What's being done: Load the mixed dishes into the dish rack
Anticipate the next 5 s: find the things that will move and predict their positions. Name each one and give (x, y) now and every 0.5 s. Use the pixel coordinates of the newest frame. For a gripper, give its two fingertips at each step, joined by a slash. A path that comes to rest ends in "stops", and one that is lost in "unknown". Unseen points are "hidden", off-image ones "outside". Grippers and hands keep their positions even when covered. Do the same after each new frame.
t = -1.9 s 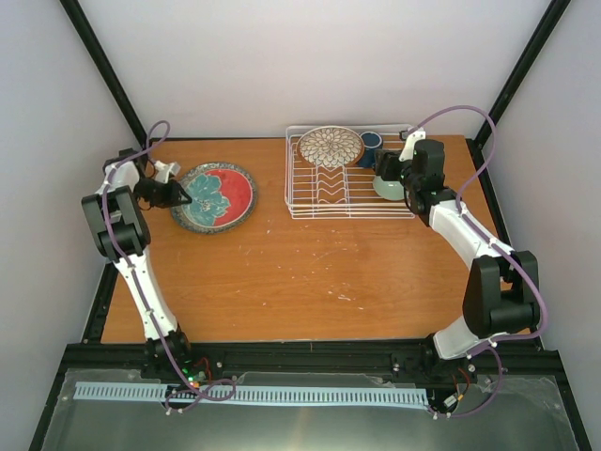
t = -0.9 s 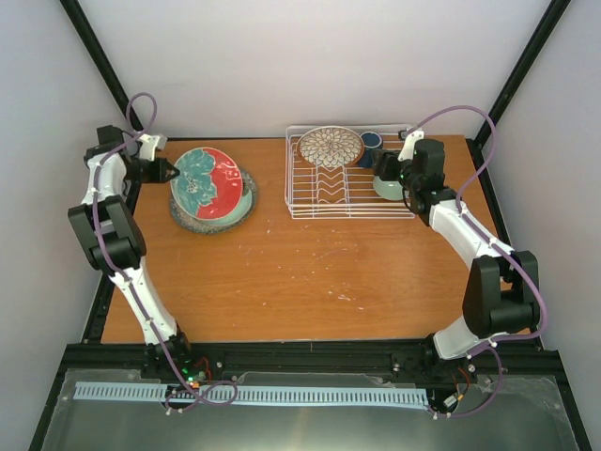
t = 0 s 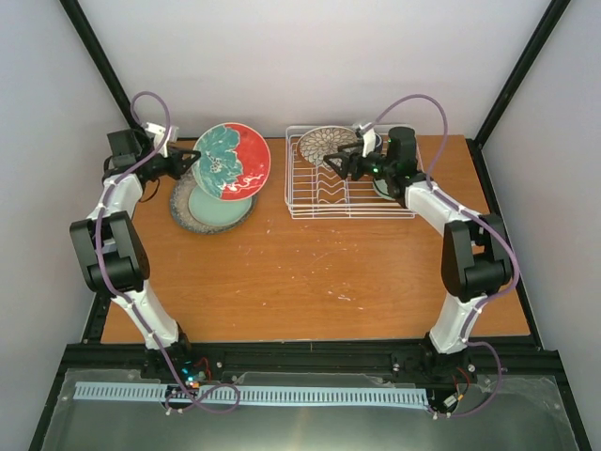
red and teal floral plate: (231, 162) (249, 159) (266, 157) (278, 159) (292, 160) (313, 156) (330, 153) (323, 144) (320, 152) stops
robot's left gripper: (198, 153)/(199, 153) (216, 139)/(217, 140) (235, 142)/(235, 143) (256, 141)/(257, 144) (263, 132)/(266, 138) (255, 127)/(261, 134) (245, 130)/(251, 136) (243, 132)/(249, 137) (245, 137)/(250, 142) stops
robot's right gripper: (325, 159)/(338, 150) (297, 166)/(304, 153) (290, 169)/(293, 163) (307, 167)/(309, 166) (316, 163)/(317, 162) (343, 142)/(345, 141) (357, 155)/(359, 153) (352, 144)/(353, 142) (349, 150)/(350, 148) (350, 156)/(351, 154) (350, 156)/(351, 154)

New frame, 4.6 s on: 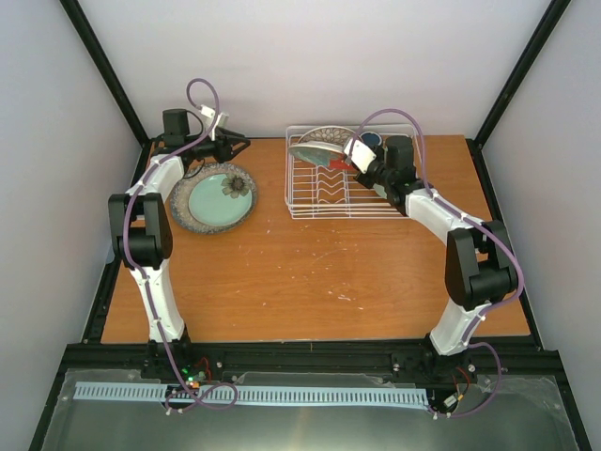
red and teal floral plate: (322, 156) (321, 157) (320, 158) (321, 156) (326, 153) (325, 149) (324, 144) (327, 141) (328, 148) (329, 154) (332, 156)
robot's right gripper: (350, 156)/(351, 154) (350, 157)/(352, 155) (349, 158)/(350, 156) (344, 157)/(345, 155) (352, 151)/(353, 149) (349, 148)/(350, 146) (350, 146)/(351, 144) (351, 139)/(352, 137) (351, 141)/(352, 139) (350, 152)/(351, 151) (347, 153)/(352, 144)

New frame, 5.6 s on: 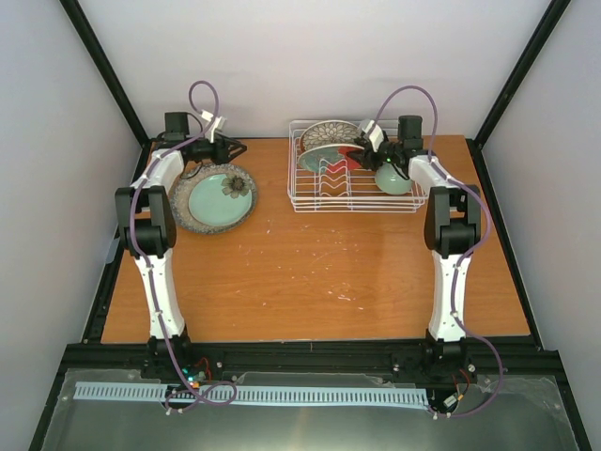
mint green flower plate: (221, 200) (221, 200) (221, 200) (221, 200) (222, 199) (224, 199) (225, 193) (228, 187) (231, 179) (233, 174) (232, 174)
robot's left gripper: (240, 145)/(245, 148) (211, 151)/(218, 153) (184, 165)/(191, 165) (188, 197)/(194, 196) (190, 202)/(195, 201) (197, 200)/(199, 200) (196, 177)/(197, 177) (200, 174)/(201, 174) (203, 168)/(203, 169) (203, 165)/(203, 165) (203, 163)/(203, 163)
robot's right gripper: (347, 155)/(354, 142) (349, 159)/(358, 146) (363, 143)/(375, 128) (365, 136)/(378, 122) (363, 138)/(376, 125) (361, 136)/(373, 123) (352, 143)/(363, 131) (341, 143)/(350, 131) (297, 167)/(301, 154) (277, 175)/(279, 162) (266, 180)/(267, 168)

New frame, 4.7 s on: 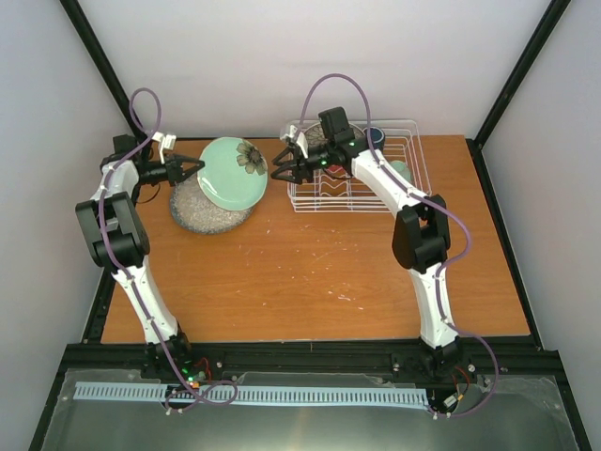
mint green flower plate: (233, 174) (232, 174) (226, 175) (229, 170) (228, 179) (230, 181) (237, 182) (259, 170) (287, 156) (315, 147) (323, 147)
robot's left gripper: (203, 163)/(203, 164) (204, 163)/(204, 164) (199, 162)/(200, 162) (200, 158)/(201, 159) (205, 158)/(206, 160) (208, 157)/(209, 160) (197, 143)/(201, 148) (188, 138)/(194, 143) stops
robot's right gripper: (271, 177)/(273, 164) (262, 177)/(264, 166) (248, 176)/(250, 167) (253, 169)/(254, 168) (252, 175)/(252, 174) (255, 178)/(256, 177) (262, 171)/(262, 170) (285, 169)/(286, 167) (310, 147)/(311, 145) (346, 146)/(348, 145) (351, 145)/(353, 143)

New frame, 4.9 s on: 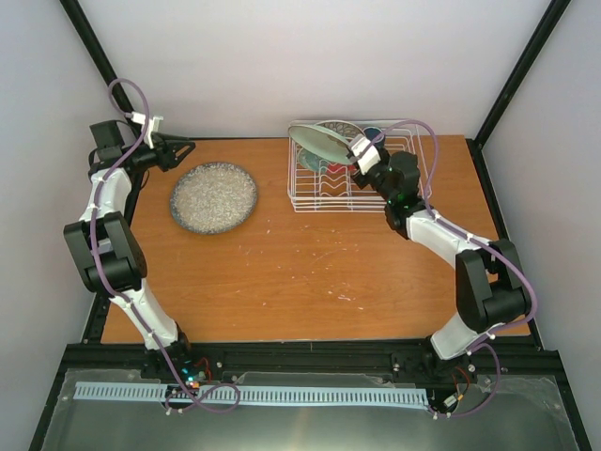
mint green flower plate: (323, 145) (323, 152) (323, 160) (325, 164) (329, 166) (330, 168) (332, 171) stops
robot's left gripper: (188, 141)/(194, 145) (190, 144)/(195, 147) (190, 144)/(195, 148) (191, 147)/(196, 150) (191, 148)/(196, 151) (192, 156)/(198, 158) (193, 164)/(199, 165) (189, 173)/(196, 173) (175, 189)/(182, 187) (166, 196)/(174, 194) (165, 200)/(174, 197)
robot's right gripper: (349, 146)/(351, 144) (351, 150)/(353, 148) (348, 159)/(349, 158) (351, 157)/(352, 155) (354, 164)/(356, 162) (352, 165)/(353, 163) (353, 166)/(354, 164) (349, 165)/(355, 156) (356, 148)/(365, 139) (364, 137)/(377, 128) (365, 144)/(377, 135)

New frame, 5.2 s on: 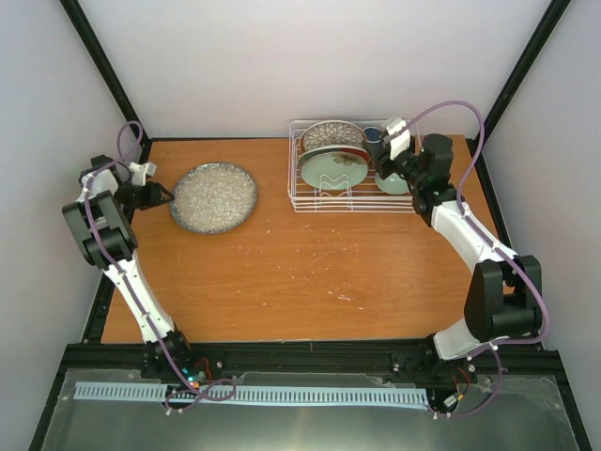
large speckled grey plate: (213, 197) (213, 197) (214, 199) (215, 201) (216, 203) (216, 200) (216, 191) (227, 191) (225, 196) (223, 203) (224, 212)
robot's left gripper: (164, 202)/(173, 199) (164, 209)/(172, 205) (169, 205)/(176, 201) (175, 202)/(178, 200) (179, 204)/(179, 203) (178, 193)/(178, 192) (176, 177)/(177, 177) (189, 169)/(189, 169) (188, 166)/(189, 166) (191, 173)/(192, 173) (196, 180)/(196, 180)
robot's right gripper: (364, 143)/(376, 133) (360, 146)/(372, 137) (358, 149)/(369, 139) (357, 149)/(368, 140) (356, 149)/(367, 140) (352, 148)/(362, 139) (340, 148)/(349, 139) (308, 155)/(315, 145) (279, 161)/(284, 150) (263, 176)/(267, 165) (255, 189)/(258, 178)

